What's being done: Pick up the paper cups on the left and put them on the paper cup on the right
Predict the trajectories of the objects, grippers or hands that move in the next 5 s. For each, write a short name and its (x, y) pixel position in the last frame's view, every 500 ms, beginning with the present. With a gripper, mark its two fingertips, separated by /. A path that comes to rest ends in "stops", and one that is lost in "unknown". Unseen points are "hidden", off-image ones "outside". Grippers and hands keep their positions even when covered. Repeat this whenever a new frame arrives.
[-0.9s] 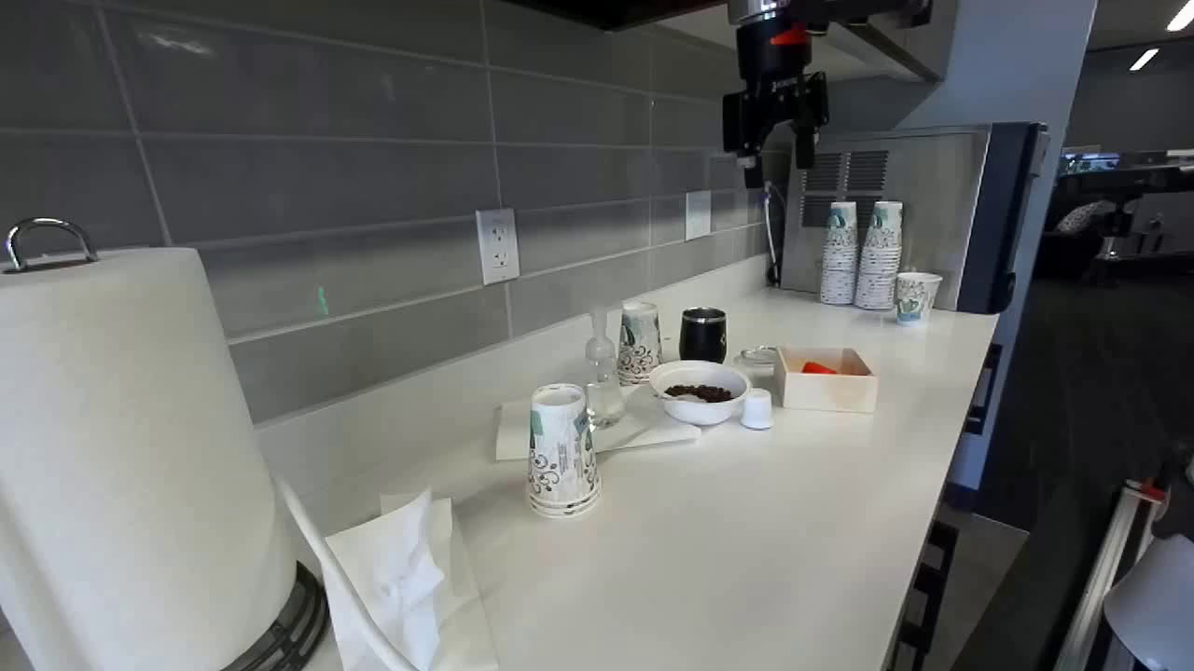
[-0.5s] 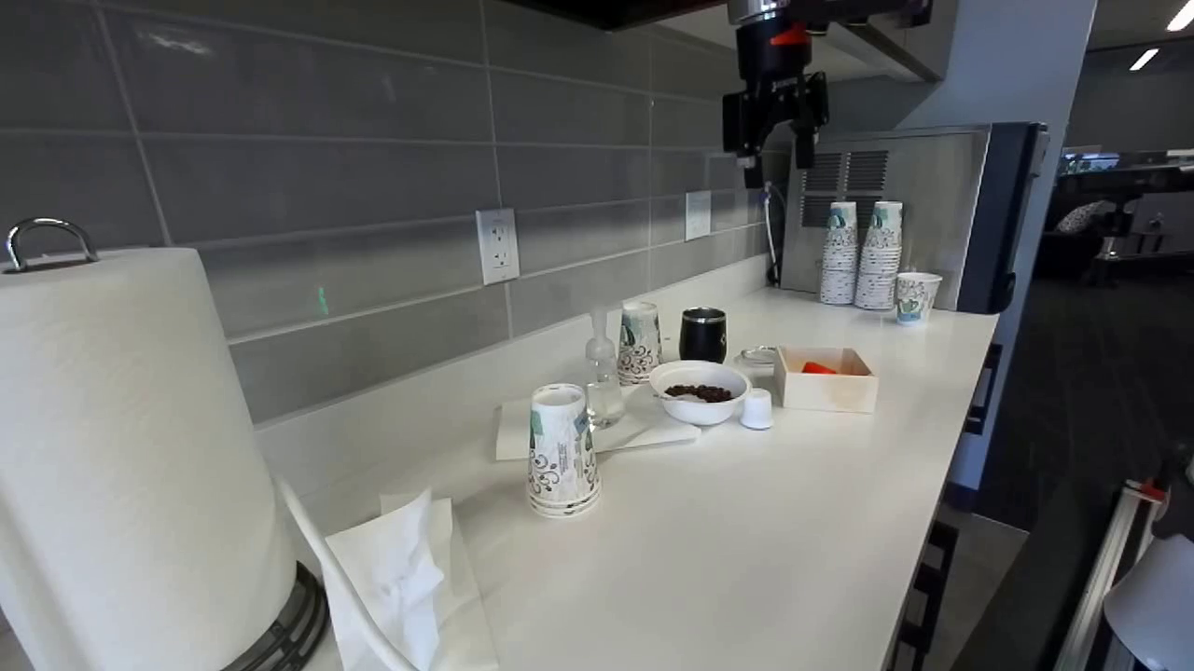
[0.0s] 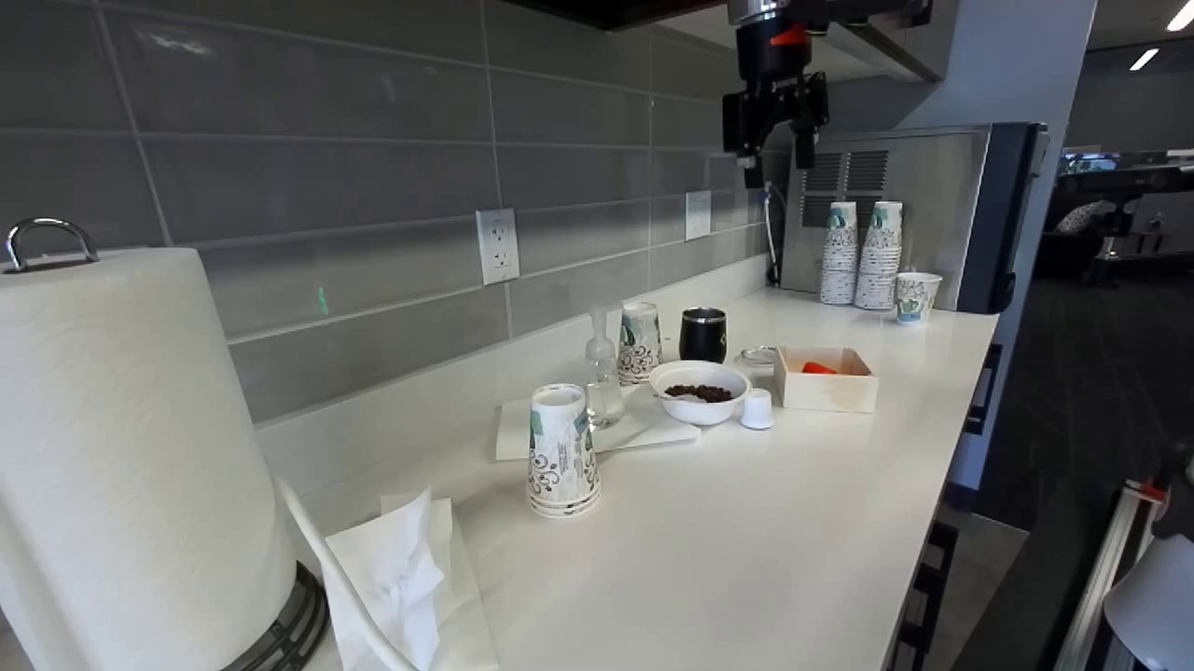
patterned paper cups (outer part of stack): (562, 445) (562, 445) (562, 445) (562, 445) (562, 445) (562, 445) (562, 445) (562, 445) (558, 436) (553, 421) (549, 406)
patterned paper cups (inner part of stack): (563, 458) (563, 458) (563, 458) (563, 458) (563, 458) (563, 458) (563, 458) (563, 458) (559, 449) (553, 434) (547, 419)
gripper: (804, 169)/(758, 188) (804, 169)/(758, 188) (808, 184)/(762, 205) (791, 242)/(735, 254) (706, 282)/(644, 283) (646, 343)/(582, 343) (631, 368)/(567, 370) (617, 385)/(575, 386) (590, 386)/(585, 386) (578, 389)/(577, 389) (583, 352)/(582, 352)

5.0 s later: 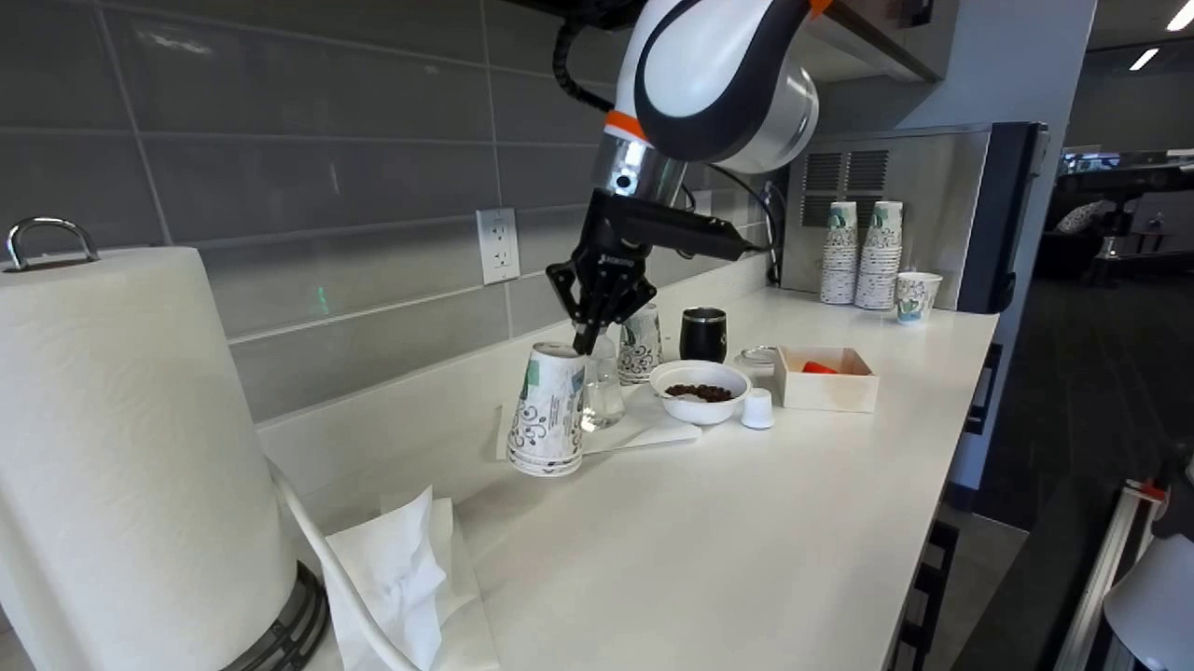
patterned paper cups (outer part of stack): (549, 406) (638, 367) (723, 326) (753, 280) (727, 258) (679, 259) (649, 264) (649, 268) (647, 277) (647, 297) (643, 316)
patterned paper cups (inner part of stack): (547, 419) (636, 380) (714, 363) (716, 358) (697, 358) stops
gripper: (583, 352)/(582, 352) (660, 307)/(659, 307) (766, 283)/(764, 283) (800, 238)/(799, 238) (756, 216)/(754, 215) (703, 220)/(702, 220) (678, 232)/(677, 232) (679, 235)/(678, 235) (673, 242)/(672, 242) (674, 247)/(663, 247) (688, 238)/(648, 236)

